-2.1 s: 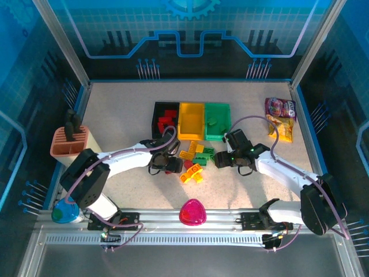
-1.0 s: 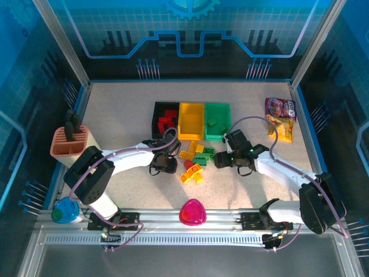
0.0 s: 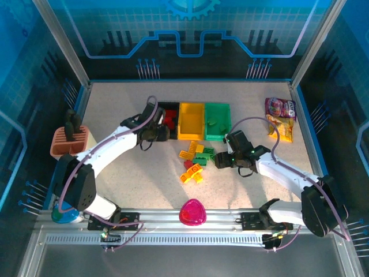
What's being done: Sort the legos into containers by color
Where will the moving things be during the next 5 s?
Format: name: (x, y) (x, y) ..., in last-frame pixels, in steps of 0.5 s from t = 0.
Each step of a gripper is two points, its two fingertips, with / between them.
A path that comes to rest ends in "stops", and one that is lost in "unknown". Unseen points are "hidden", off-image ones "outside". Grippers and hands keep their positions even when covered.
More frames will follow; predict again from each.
rounded red lego brick: (189, 164) (189, 164) (189, 164) (189, 164) (189, 164) (189, 164) (189, 164) (188, 165) hidden hidden (161, 129)
robot's left gripper: (160, 135)/(165, 135) (157, 121)/(170, 121) (149, 122)/(163, 122) (141, 149)/(153, 149) (136, 153)/(149, 151) (136, 156)/(148, 155) stops
robot's right gripper: (218, 161)/(232, 159) (220, 160)/(234, 158) (205, 161)/(218, 154) (186, 159)/(195, 152) (184, 166)/(191, 159) (184, 168)/(190, 162) (185, 167)/(193, 159) (184, 169)/(191, 162) (180, 164)/(185, 160) (166, 130)/(170, 126) (161, 118)/(173, 111)

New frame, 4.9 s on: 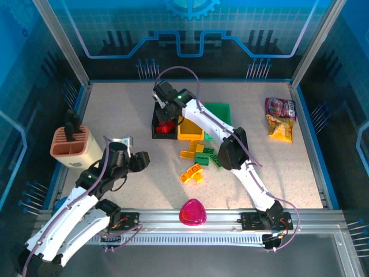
small yellow lego brick: (185, 178) (185, 178) (185, 178) hidden hidden hidden hidden hidden (195, 117) stops
robot's left gripper: (136, 158)/(147, 156) (147, 163)/(159, 163) (170, 172)/(182, 178) (182, 173)/(193, 181) (182, 173)/(187, 176) (177, 158)/(182, 161) (168, 141)/(174, 142) (185, 117)/(190, 117) (179, 107)/(194, 109) (161, 135)/(176, 136) (154, 140)/(169, 140)
robot's right gripper: (162, 118)/(170, 113) (168, 125)/(183, 116) (189, 147)/(206, 137) (197, 151)/(214, 142) (200, 154)/(217, 145) (204, 155)/(222, 147) (207, 158)/(225, 152) (209, 162)/(227, 156) (208, 165)/(226, 159) (192, 176)/(210, 167) (191, 181)/(203, 176)

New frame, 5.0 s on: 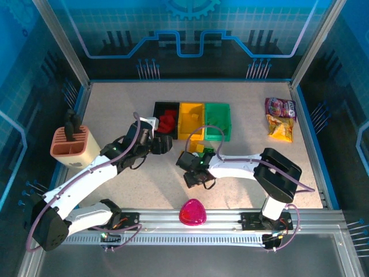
yellow lego brick: hidden hidden (191, 168) (191, 168) (191, 168) (191, 168) (189, 161) (187, 154) (186, 147) (188, 126) (189, 125)
robot's left gripper: (154, 140)/(169, 140) (154, 140)/(168, 141) (153, 142)/(168, 142) (161, 157)/(175, 159) (165, 165)/(179, 167) (174, 168)/(189, 172) (184, 166)/(199, 170) (187, 166)/(193, 168) (184, 141)/(190, 142) (186, 113)/(191, 113) (182, 107)/(195, 108)
robot's right gripper: (192, 181)/(203, 176) (194, 180)/(199, 178) (192, 156)/(198, 153) (188, 125)/(193, 123) (179, 117)/(196, 112) (191, 124)/(210, 118) (204, 135)/(224, 131) (212, 136)/(232, 134) (216, 143)/(235, 142) (221, 152)/(240, 151) (223, 154)/(242, 153)

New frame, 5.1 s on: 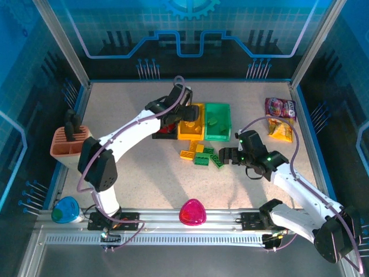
yellow lego brick: (187, 155) (187, 155) (187, 155) hidden hidden hidden hidden (190, 119) stops
robot's left gripper: (181, 111)/(194, 112) (176, 143)/(190, 146) (177, 154)/(191, 156) (179, 155)/(191, 157) (184, 153)/(188, 153) (187, 136)/(191, 136) (187, 112)/(192, 112) (180, 109)/(194, 110) (169, 124)/(182, 126) (156, 150)/(168, 150) (151, 158)/(162, 157)
robot's right gripper: (223, 154)/(242, 153) (222, 156)/(241, 155) (222, 158)/(241, 157) (222, 158)/(241, 157) (222, 158)/(242, 157) (223, 159)/(242, 158) (224, 159)/(243, 159) (224, 159)/(244, 159) (218, 159)/(237, 158) (204, 164)/(218, 159) (195, 164)/(208, 157)

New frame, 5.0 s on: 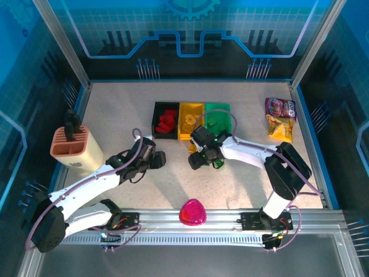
yellow lego brick: (193, 146) hidden hidden hidden (193, 146) (193, 146) (193, 146) (193, 146) hidden hidden (179, 155)
green lego brick: (202, 161) (200, 166) (198, 170) (198, 170) hidden (217, 121) (213, 122) stops
robot's left gripper: (151, 158)/(162, 157) (150, 159)/(161, 158) (150, 158)/(161, 157) (150, 158)/(160, 157) (155, 162)/(165, 162) (161, 166)/(171, 166) (166, 161)/(177, 162) (178, 152)/(189, 153) (184, 144)/(193, 145) (185, 145)/(192, 146) (175, 151)/(181, 152)
robot's right gripper: (195, 164)/(207, 157) (189, 172)/(200, 165) (192, 172)/(200, 166) (194, 166)/(198, 164) (211, 128)/(216, 127) (212, 119)/(229, 116) (216, 132)/(234, 129) (219, 149)/(232, 147) (222, 153)/(234, 152) stops

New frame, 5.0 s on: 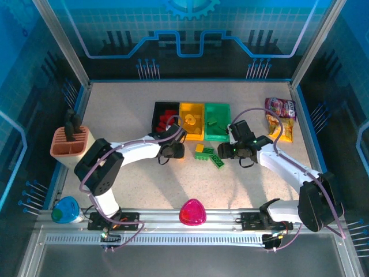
yellow lego brick: (179, 155) (180, 156) (180, 156) (180, 155) hidden (188, 126) hidden hidden hidden hidden hidden
robot's left gripper: (174, 152)/(180, 152) (170, 151)/(183, 152) (174, 153)/(185, 154) (176, 152)/(181, 153) (181, 136)/(187, 137) (180, 115)/(193, 116) (189, 124)/(202, 127) (188, 144)/(200, 147) (191, 147)/(201, 150) (193, 149)/(203, 151) (194, 149)/(203, 151)
robot's right gripper: (221, 152)/(233, 151) (219, 152)/(231, 151) (220, 152)/(232, 151) (221, 152)/(232, 151) (222, 155)/(234, 154) (225, 156)/(237, 155) (225, 156)/(237, 155) (226, 157)/(238, 156) (226, 158)/(238, 157) stops

